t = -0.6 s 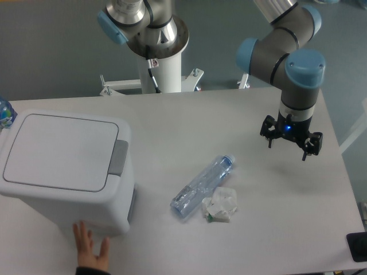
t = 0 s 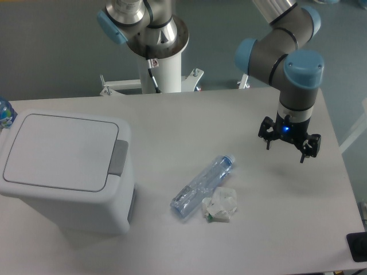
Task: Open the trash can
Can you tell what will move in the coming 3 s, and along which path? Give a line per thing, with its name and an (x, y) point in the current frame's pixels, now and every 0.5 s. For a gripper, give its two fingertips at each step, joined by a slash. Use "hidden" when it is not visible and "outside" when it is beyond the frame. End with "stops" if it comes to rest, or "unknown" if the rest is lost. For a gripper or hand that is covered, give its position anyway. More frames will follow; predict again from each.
white trash can lid: (61, 152) (61, 152) (61, 152) (61, 152) (61, 152) (54, 148) (24, 129)
gripper: (304, 156)/(273, 144) (299, 167)/(264, 161) (276, 192)/(236, 189) (232, 175)/(188, 172) (178, 161)/(135, 155) (169, 165)/(128, 158) (170, 166)/(128, 159)

